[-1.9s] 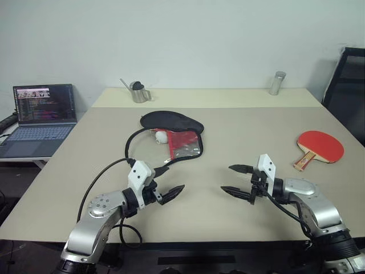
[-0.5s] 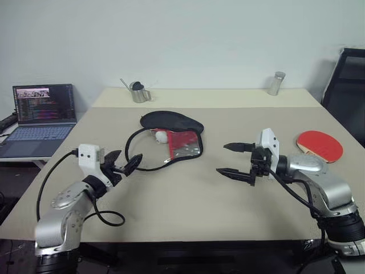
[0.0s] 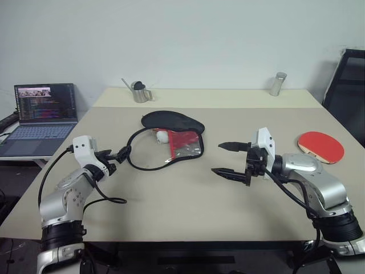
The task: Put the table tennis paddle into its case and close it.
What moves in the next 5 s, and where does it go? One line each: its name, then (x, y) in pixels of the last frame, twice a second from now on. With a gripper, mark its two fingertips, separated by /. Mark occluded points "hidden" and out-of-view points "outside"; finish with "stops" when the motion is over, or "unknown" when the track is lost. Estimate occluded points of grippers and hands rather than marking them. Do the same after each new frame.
red and black paddle case: (165, 139) (165, 139) (165, 139) (172, 138) (181, 142) (193, 147) (204, 151) (204, 154) stops
white plush zipper charm: (162, 137) (162, 137) (162, 137) (164, 135) (169, 136) (172, 141) (175, 146) stops
left gripper: (112, 150)/(131, 147) (116, 151)/(135, 149) (131, 148)/(147, 146) (140, 150)/(143, 148) (148, 148)/(150, 147) (158, 141)/(160, 140) (168, 134)/(171, 132) (156, 129)/(165, 135) (145, 137)/(155, 142) (150, 146)/(157, 149) (159, 155)/(163, 155)
right gripper: (218, 146)/(211, 170) (217, 145)/(210, 168) (218, 144)/(210, 167) (217, 144)/(209, 167) (222, 143)/(214, 167) (230, 146)/(222, 171) (237, 149)/(229, 175) (237, 151)/(228, 176) (239, 156)/(229, 176) (237, 156)/(227, 175) (234, 153)/(224, 174)

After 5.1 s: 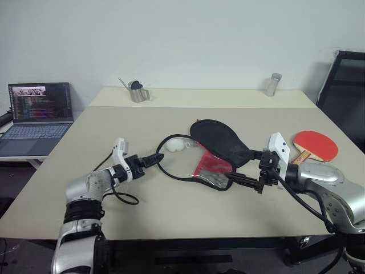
red and black paddle case: (204, 155) (200, 154) (196, 154) (191, 151) (189, 150) (181, 149) (178, 150) (178, 150) (178, 150) (178, 148) (180, 146)
red table tennis paddle: (315, 148) (315, 148) (315, 148) (315, 148) (315, 148) (315, 148) (310, 146) (310, 146) (310, 146) (308, 145) (307, 144)
white plush zipper charm: (175, 145) (175, 144) (176, 144) (175, 142) (174, 142) (172, 141) (168, 142) stops
left gripper: (160, 155)/(164, 155) (160, 152)/(163, 151) (160, 148)/(162, 147) (156, 142)/(157, 140) (147, 135)/(158, 142) (119, 137)/(135, 143) (120, 132)/(136, 139) (130, 128)/(145, 136) (139, 124)/(153, 133) (139, 133)/(151, 145) (145, 144)/(153, 162)
right gripper: (234, 153)/(224, 174) (234, 153)/(224, 174) (234, 153)/(224, 174) (235, 155)/(225, 177) (234, 156)/(224, 178) (226, 142)/(213, 159) (225, 139)/(210, 149) (220, 141)/(207, 151) (215, 143)/(204, 152) (215, 145)/(209, 151) (219, 146)/(217, 148)

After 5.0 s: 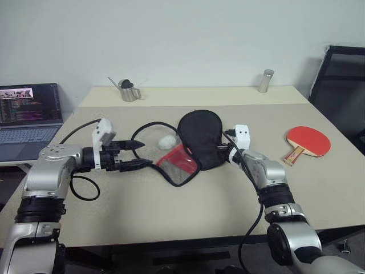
red and black paddle case: (180, 146) (203, 152) (202, 151) (203, 152) (203, 152) (200, 152) stops
red table tennis paddle: (307, 144) (307, 144) (305, 143) (305, 143) (305, 143) (302, 142) (293, 144) (284, 146) (273, 153) (273, 160) (270, 163)
left gripper: (145, 144)/(153, 162) (159, 150)/(164, 171) (165, 147)/(169, 167) (165, 147)/(170, 168) (167, 147)/(172, 167) (169, 142)/(174, 163) (170, 143)/(175, 163) (171, 143)/(176, 164) (173, 144)/(177, 164) (178, 148)/(182, 168) (180, 149)/(183, 170)
right gripper: (219, 146)/(217, 148) (241, 154)/(238, 155) (238, 151)/(236, 153) (244, 151)/(240, 154) (272, 137)/(255, 136) (294, 144)/(280, 146) (292, 152)/(280, 154) (289, 160)/(280, 162) (286, 173)/(278, 176) (288, 180)/(278, 185) (283, 178)/(271, 181)

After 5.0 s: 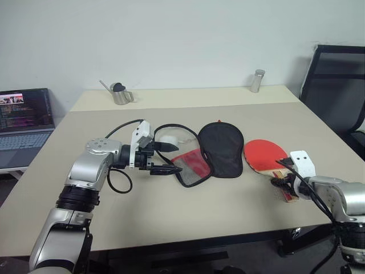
red and black paddle case: (198, 153) (198, 153) (196, 153) (197, 153) (197, 153) (197, 153) (197, 153) (197, 153) (202, 152) (206, 151) (219, 145)
red table tennis paddle: (270, 163) (268, 161) (256, 155) (231, 142) (220, 138) (220, 140) (221, 141) (222, 141) (225, 142) (226, 142) (228, 142)
left gripper: (180, 149)/(183, 170) (178, 149)/(181, 170) (176, 151)/(179, 173) (173, 152)/(176, 174) (171, 153)/(174, 175) (170, 152)/(174, 174) (169, 151)/(173, 173) (143, 156)/(153, 172) (154, 151)/(165, 166) (168, 146)/(181, 161) (194, 131)/(206, 147)
right gripper: (283, 178)/(271, 181) (281, 175)/(269, 177) (270, 169)/(259, 172) (244, 155)/(235, 157) (231, 152)/(222, 154) (230, 154)/(221, 155) (233, 148)/(213, 150) (234, 132)/(218, 146) (233, 135)/(223, 152) (237, 136)/(225, 152) (247, 141)/(234, 157)

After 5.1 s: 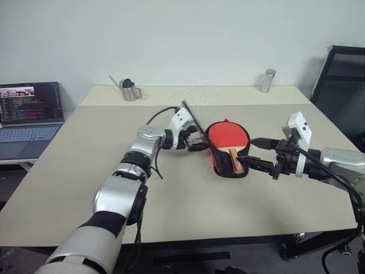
red and black paddle case: (221, 144) (226, 147) (226, 147) (226, 147) (224, 147) (220, 146) (194, 156) (198, 171) (198, 185) (197, 192) (198, 193)
red table tennis paddle: (229, 142) (226, 142) (226, 142) (226, 142) (223, 142) (219, 142) (192, 151) (196, 163) (197, 175) (196, 181) (197, 182)
white plush zipper charm: hidden hidden (173, 140) (174, 140) (172, 140) (168, 141) (160, 142) (163, 143) (169, 146) (171, 148) (172, 148)
left gripper: (198, 128)/(209, 146) (208, 126)/(218, 143) (180, 134)/(188, 151) (168, 133)/(178, 150) (165, 136)/(174, 153) (161, 141)/(170, 159) (153, 164)/(158, 185) (153, 174)/(156, 197) (150, 177)/(152, 201) (154, 179)/(155, 203) (154, 179)/(155, 203)
right gripper: (249, 142)/(236, 158) (258, 144)/(244, 157) (256, 142)/(240, 147) (250, 148)/(235, 151) (244, 150)/(233, 152) (234, 152)/(231, 153) (207, 163)/(204, 165) (212, 177)/(209, 179) (211, 192)/(208, 194) (209, 198)/(207, 201) (211, 197)/(206, 198)

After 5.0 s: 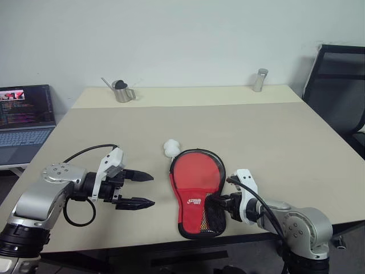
white plush zipper charm: (172, 148) (172, 148) (173, 148) (176, 148) (175, 148) (178, 147) (173, 147) (174, 144) (186, 139) (201, 137) (208, 136)
left gripper: (154, 179)/(155, 203) (151, 165)/(158, 184) (151, 147)/(163, 161) (159, 135)/(173, 145) (170, 144)/(183, 153) (175, 147)/(184, 153) (172, 147)/(178, 150) (172, 144)/(178, 148) (183, 140)/(188, 144) (197, 138)/(200, 143) (204, 136)/(206, 142)
right gripper: (211, 196)/(206, 198) (213, 176)/(200, 184) (209, 164)/(192, 178) (202, 170)/(186, 185) (201, 170)/(184, 184) (203, 168)/(186, 180) (203, 165)/(187, 177) (200, 170)/(187, 182) (202, 171)/(188, 183) stops

